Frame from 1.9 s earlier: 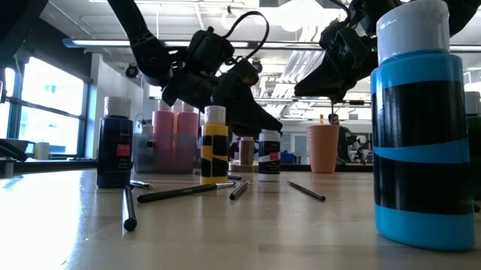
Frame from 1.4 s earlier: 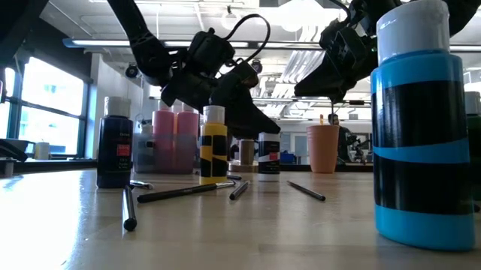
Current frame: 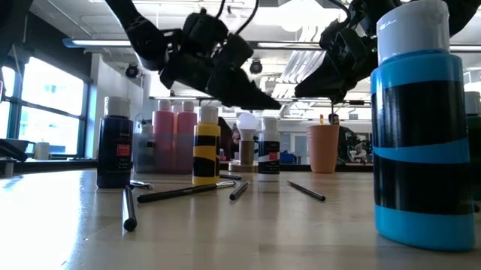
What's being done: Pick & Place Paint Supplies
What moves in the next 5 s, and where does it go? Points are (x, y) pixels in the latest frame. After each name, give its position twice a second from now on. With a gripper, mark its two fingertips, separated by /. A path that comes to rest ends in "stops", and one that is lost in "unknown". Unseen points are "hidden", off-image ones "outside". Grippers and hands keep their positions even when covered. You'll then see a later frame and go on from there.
robot's left gripper: (279, 110)/(276, 108) (269, 111)/(257, 106) (272, 117)/(261, 115) (272, 119)/(263, 115) (274, 120)/(264, 115) (280, 128)/(272, 126) stops

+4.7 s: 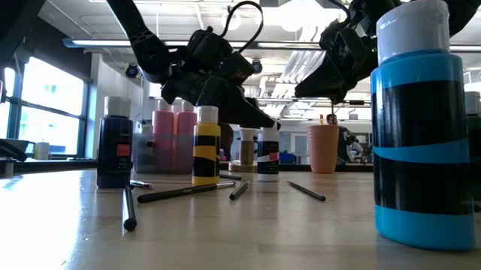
white paint bottle with black tape: (268, 150) (268, 150) (268, 150) (268, 150) (268, 150) (263, 137) (236, 118) (197, 99) (163, 100) (158, 120) (157, 140)
robot's left gripper: (280, 128)/(273, 125) (280, 128)/(273, 125) (280, 128)/(273, 125) (278, 127)/(275, 126) (278, 127)/(274, 125) (271, 112)/(267, 108) (249, 83)/(247, 79) (203, 79)/(205, 77) (166, 82)/(170, 80) (161, 101)/(166, 100) (162, 119)/(167, 119)

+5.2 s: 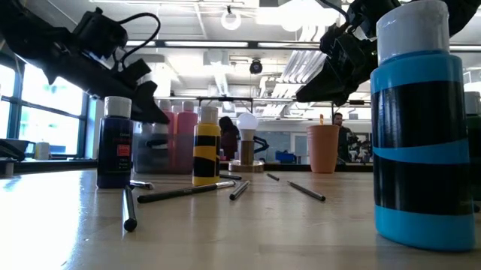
robot's left gripper: (165, 122)/(170, 122) (166, 127)/(171, 126) (167, 128)/(172, 127) (167, 127)/(171, 127) (167, 127)/(171, 127) (166, 126)/(171, 127) (171, 119)/(178, 120) (179, 106)/(185, 106) (182, 100)/(187, 98) stops

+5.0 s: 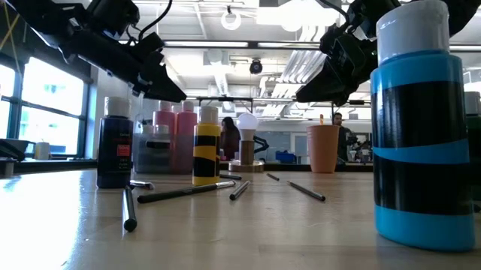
robot's left gripper: (182, 101)/(187, 98) (187, 95)/(190, 91) (187, 71)/(188, 66) (186, 65)/(185, 60) (187, 62)/(184, 55) (184, 64)/(179, 56) (164, 51)/(144, 39) (120, 86)/(88, 73) (124, 84)/(94, 72) (128, 103)/(100, 94) (137, 110)/(112, 102)

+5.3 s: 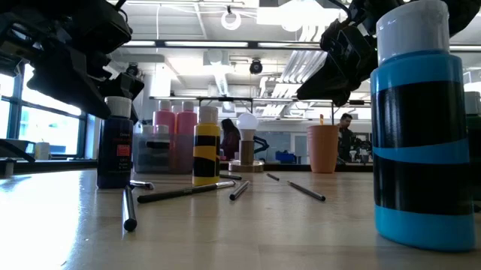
dark navy paint bottle: (115, 143) (115, 143) (115, 143) (115, 143) (115, 143) (115, 143) (115, 143) (114, 143) (112, 143) (113, 142) (125, 136)
robot's left gripper: (135, 123)/(108, 117) (136, 122)/(110, 116) (136, 122)/(110, 115) (137, 120)/(110, 113) (139, 114)/(112, 106) (139, 114)/(112, 106) (139, 114)/(112, 106) (135, 113)/(117, 108) (135, 113)/(118, 108) (134, 115)/(118, 110) (155, 97)/(143, 94)

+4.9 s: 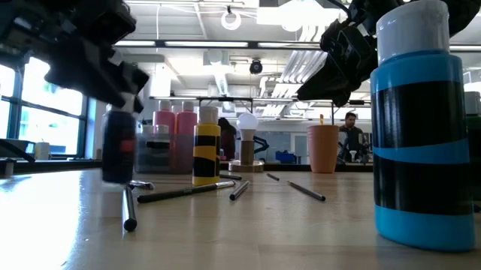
dark navy paint bottle: (119, 139) (146, 123) (172, 107) (186, 105) (182, 125) (179, 141) (178, 146) stops
robot's left gripper: (145, 106)/(130, 101) (185, 48)/(181, 48) (191, 63)/(194, 64) (192, 88)/(196, 89) (183, 105)/(188, 106) (185, 124)/(190, 125) (184, 128)/(189, 129) (184, 128)/(189, 129) (182, 126)/(190, 128) (187, 119)/(195, 120) (192, 104)/(199, 104)

